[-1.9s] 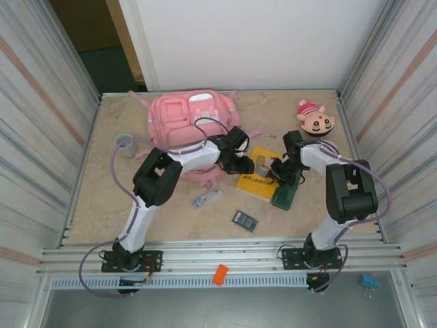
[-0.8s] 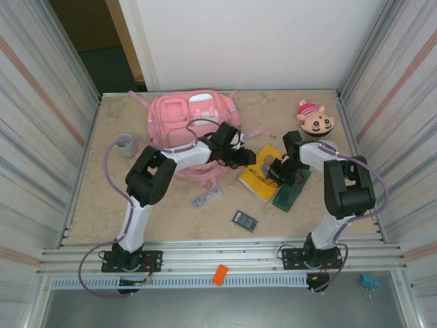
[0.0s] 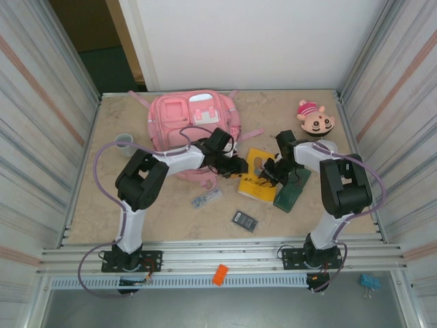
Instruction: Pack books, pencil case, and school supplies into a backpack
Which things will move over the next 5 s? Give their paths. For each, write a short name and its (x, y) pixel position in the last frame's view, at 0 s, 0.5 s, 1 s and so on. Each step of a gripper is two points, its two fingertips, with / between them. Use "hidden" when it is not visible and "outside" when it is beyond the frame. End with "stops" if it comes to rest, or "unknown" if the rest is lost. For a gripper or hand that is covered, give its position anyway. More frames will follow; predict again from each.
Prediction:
yellow book: (260, 175) (259, 175) (257, 174) (256, 173) (254, 172) (257, 171) (257, 169) (255, 169) (247, 135) (238, 116) (234, 117)
robot's left gripper: (245, 175)/(251, 173) (239, 177)/(247, 176) (239, 175)/(248, 173) (238, 174)/(247, 173) (237, 175)/(246, 174) (240, 171)/(249, 168) (245, 167)/(253, 164) (250, 172)/(252, 171) (241, 147)/(243, 147) (221, 128)/(222, 128) (223, 123)/(223, 123)
robot's right gripper: (261, 182)/(264, 184) (270, 172)/(281, 181) (271, 177)/(277, 181) (272, 179)/(274, 180) (271, 179)/(273, 180) (270, 179)/(272, 180) (270, 179)/(272, 180) (266, 176)/(271, 181) (276, 135)/(287, 145) (258, 135)/(270, 140) (243, 132)/(247, 135)

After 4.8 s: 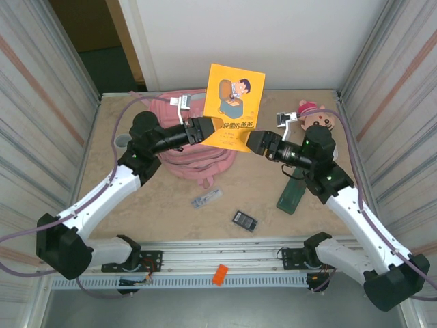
yellow book: (233, 108) (236, 132) (238, 155) (237, 152) (236, 149) (234, 146) (246, 147) (258, 148) (264, 151) (250, 152) (240, 149)
pink backpack: (193, 133) (193, 133) (193, 133) (193, 133) (193, 133) (193, 133) (193, 133) (193, 133) (195, 133) (201, 139) (205, 142)
robot's left gripper: (222, 123)/(223, 123) (221, 130)/(223, 131) (193, 147)/(203, 172) (207, 162)/(209, 180) (207, 158)/(207, 160) (210, 140)/(211, 147) (190, 139)/(202, 153) (191, 141)/(202, 156) (201, 136)/(202, 136) (209, 121)/(209, 121) (212, 116)/(212, 116)
robot's right gripper: (243, 134)/(252, 138) (245, 132)/(246, 132) (258, 167)/(260, 165) (252, 186)/(253, 183) (258, 166)/(269, 150) (259, 148)/(259, 148) (278, 146)/(280, 147) (279, 152)/(281, 153) (288, 158)/(289, 160) (270, 157)/(271, 159) (240, 150)/(241, 152)

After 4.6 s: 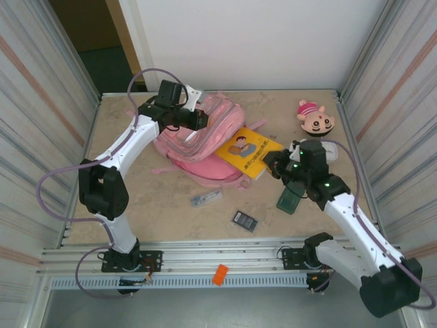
yellow book: (248, 152) (238, 148) (228, 145) (220, 142) hidden hidden hidden hidden hidden hidden hidden
pink backpack: (203, 140) (205, 143) (207, 146) (209, 148) (207, 149) (208, 147) (208, 138) (207, 129) (207, 127) (208, 126) (211, 128)
robot's left gripper: (210, 120)/(210, 120) (212, 116)/(212, 116) (210, 116)/(210, 116) (214, 131)/(215, 131) (184, 133)/(201, 139) (158, 155)/(177, 154) (160, 156)/(174, 155) (173, 157)/(183, 156) (184, 152)/(184, 152) (193, 154)/(195, 156) (174, 156)/(187, 158)
robot's right gripper: (263, 157)/(264, 159) (235, 145)/(236, 147) (224, 134)/(230, 145) (248, 139)/(264, 146) (235, 187)/(244, 168) (238, 184)/(238, 178) (236, 135)/(236, 134) (237, 129)/(238, 128) (238, 127)/(238, 127) (237, 130)/(237, 129) (240, 133)/(241, 132)

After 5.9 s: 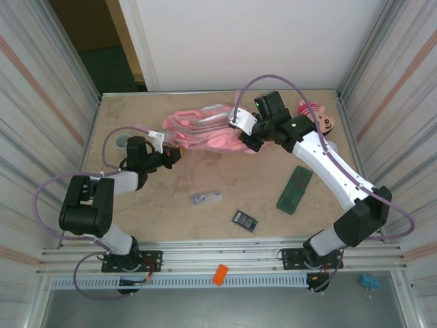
pink backpack: (212, 130) (211, 131) (211, 132) (214, 135) (219, 140) (218, 142) (217, 144) stops
robot's left gripper: (184, 149)/(184, 149) (192, 153)/(192, 153) (207, 152)/(207, 152) (213, 150)/(218, 157) (194, 137)/(206, 159) (210, 148)/(211, 150) (217, 152)/(217, 152) stops
robot's right gripper: (241, 133)/(242, 132) (240, 132)/(241, 131) (237, 136)/(237, 136) (235, 145)/(235, 144) (241, 151)/(241, 151) (243, 151)/(243, 150) (231, 154)/(242, 141) (225, 154)/(242, 152) (230, 151)/(242, 150) (238, 152)/(239, 152) (238, 152)/(246, 151)

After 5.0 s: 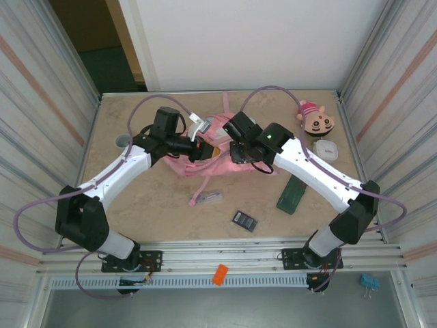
robot's left gripper: (219, 151)/(219, 151) (219, 151)/(219, 151) (219, 150)/(219, 150) (218, 152)/(218, 152) (210, 152)/(210, 153) (192, 143)/(203, 148) (178, 162)/(193, 152) (186, 148)/(199, 136) (181, 164)/(191, 149) (194, 165)/(200, 155) (193, 158)/(194, 158)
robot's right gripper: (238, 152)/(246, 151) (236, 149)/(250, 150) (231, 153)/(237, 154) (234, 154)/(237, 154) (227, 161)/(228, 161) (222, 160)/(223, 160) (220, 169)/(221, 169) (216, 171)/(216, 171) (208, 166)/(209, 166) (207, 166)/(208, 166) (211, 167)/(212, 167)

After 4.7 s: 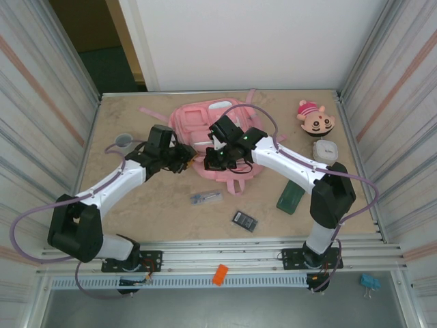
pink backpack: (217, 139) (215, 141) (212, 142) (212, 142) (211, 143) (211, 144) (210, 146) (210, 147) (210, 148) (211, 151) (210, 160)
robot's left gripper: (196, 158)/(198, 155) (191, 159)/(192, 158) (186, 159)/(186, 159) (177, 150)/(191, 150) (205, 158)/(210, 169) (206, 165)/(206, 165) (197, 164)/(199, 175) (212, 170)/(213, 175) (208, 168)/(208, 169) (206, 169)/(206, 170) (203, 162)/(205, 178)
robot's right gripper: (207, 166)/(208, 166) (218, 167)/(218, 167) (226, 170)/(227, 170) (223, 172)/(223, 172) (222, 172)/(222, 172) (228, 168)/(228, 168) (228, 174)/(228, 174) (222, 173)/(222, 173) (247, 160)/(247, 160) (264, 151)/(264, 151) (260, 140)/(270, 144)

